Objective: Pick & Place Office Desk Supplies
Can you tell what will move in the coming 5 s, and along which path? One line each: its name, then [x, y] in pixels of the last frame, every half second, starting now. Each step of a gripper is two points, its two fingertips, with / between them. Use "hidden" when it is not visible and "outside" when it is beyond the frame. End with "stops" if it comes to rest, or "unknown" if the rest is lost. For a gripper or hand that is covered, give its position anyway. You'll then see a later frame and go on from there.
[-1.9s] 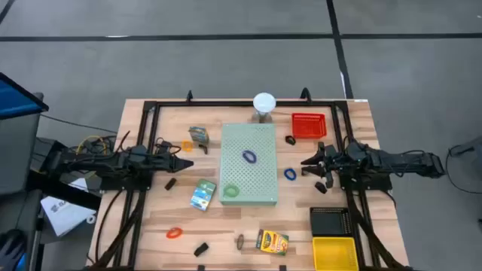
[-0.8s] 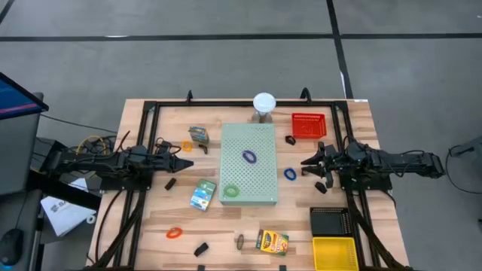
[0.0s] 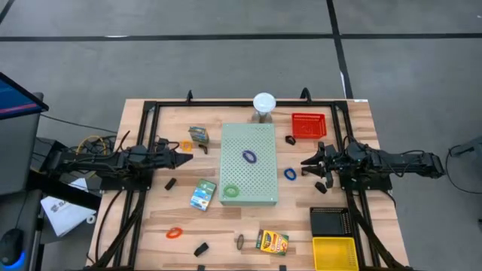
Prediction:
robot's left gripper: [193, 156]/[193, 155] [192, 146]/[191, 146] [148, 110]/[144, 114] [189, 135]/[192, 138] [184, 166]/[187, 177] [206, 129]/[207, 146] [198, 105]/[201, 123] [203, 108]/[203, 124] [197, 118]/[192, 133] [198, 124]/[194, 138] [197, 126]/[195, 139]
robot's right gripper: [301, 168]/[300, 164] [301, 168]/[300, 163] [311, 145]/[310, 141] [321, 133]/[319, 131] [330, 129]/[326, 127] [332, 128]/[327, 127] [332, 128]/[328, 126] [326, 130]/[321, 126] [328, 133]/[318, 125] [331, 131]/[320, 123] [331, 128]/[321, 121]

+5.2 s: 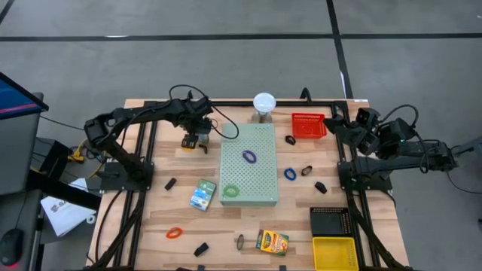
green, yellow and blue chalk box: [199, 135] [201, 135] [208, 122] [219, 125] [230, 137] [237, 143] [237, 143] [238, 143] [238, 143] [237, 142] [241, 142]
robot's left gripper: [198, 128]/[196, 138] [200, 132]/[200, 136] [204, 118]/[204, 122] [214, 121]/[215, 126] [226, 135]/[226, 141] [228, 138]/[228, 144] [229, 139]/[229, 145] [231, 140]/[231, 146] [231, 140]/[231, 146] [230, 137]/[230, 143] [215, 127]/[216, 138]
robot's right gripper: [331, 128]/[321, 121] [330, 127]/[320, 120] [325, 128]/[315, 120] [300, 138]/[297, 123] [270, 145]/[269, 130] [246, 152]/[243, 137] [236, 145]/[236, 129] [229, 146]/[229, 131] [229, 145]/[229, 135] [229, 144]/[229, 137] [235, 142]/[235, 137]

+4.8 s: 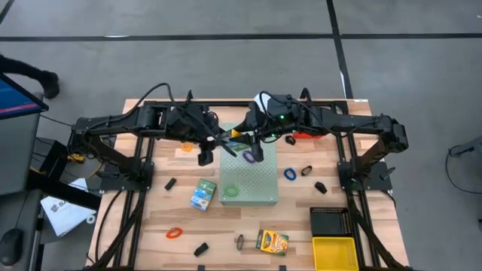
green, yellow and blue chalk box: [236, 142] [251, 138] [294, 110] [307, 112] [313, 115] [312, 116] [310, 114] [313, 120] stops
robot's left gripper: [224, 130]/[225, 139] [204, 120]/[207, 131] [198, 117]/[203, 127] [205, 124]/[210, 133] [209, 122]/[215, 131] [211, 123]/[217, 131] [213, 126]/[218, 135] stops
robot's right gripper: [230, 143]/[230, 137] [253, 130]/[253, 125] [293, 105]/[297, 101] [312, 105]/[315, 104] [310, 112]/[314, 112] [313, 110]/[317, 111] [315, 107]/[317, 109] [322, 118]/[323, 122] [321, 117]/[321, 121] [321, 111]/[321, 118] [318, 105]/[318, 114]

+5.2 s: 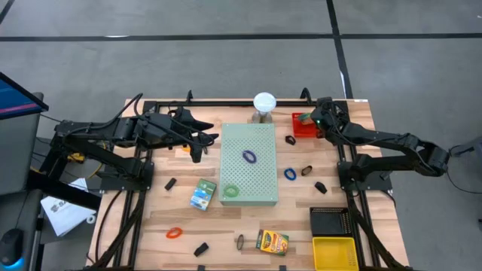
robot's left gripper: [214, 126]/[219, 135] [214, 126]/[219, 135] [214, 129]/[219, 138] [214, 130]/[218, 139] [214, 130]/[219, 139] [215, 135]/[218, 146] [215, 142]/[218, 153] stops
robot's right gripper: [318, 104]/[318, 113] [318, 99]/[316, 108] [309, 84]/[311, 90] [298, 101]/[305, 95] [297, 108]/[301, 97] [304, 109]/[304, 98] [311, 115]/[308, 105] [312, 122]/[309, 112] [312, 121]/[310, 111] [310, 121]/[308, 111] [311, 124]/[310, 117]

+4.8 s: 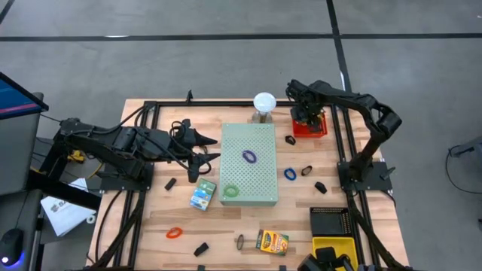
robot's left gripper: [218, 142]/[221, 154] [218, 142]/[221, 154] [218, 142]/[221, 154] [218, 142]/[221, 154] [218, 142]/[221, 154] [218, 141]/[221, 153] [217, 146]/[219, 157] [205, 165]/[206, 176] [205, 180]/[206, 190] [211, 207]/[213, 218] [194, 216]/[198, 224]
robot's right gripper: [312, 124]/[310, 116] [309, 120]/[309, 116] [306, 118]/[306, 114] [305, 118]/[306, 112] [306, 116]/[307, 111] [304, 106]/[308, 100] [301, 123]/[305, 117] [310, 151]/[313, 145] [319, 184]/[322, 175] [311, 221]/[312, 207] [308, 236]/[308, 223]

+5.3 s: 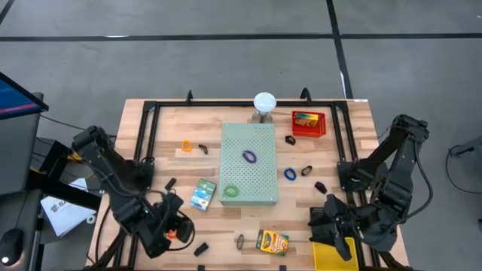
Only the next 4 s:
green and blue chalk box: [203, 195] [203, 195] [203, 195] [203, 195] [203, 193] [202, 189] [200, 192] [198, 199] [196, 206]
robot's left gripper: [183, 219]/[192, 223] [184, 213]/[194, 215] [185, 206]/[189, 216] [197, 206]/[197, 215] [201, 199]/[202, 206] [200, 199]/[200, 200] [194, 193]/[194, 193] [189, 184]/[189, 184] [187, 216]/[187, 223]

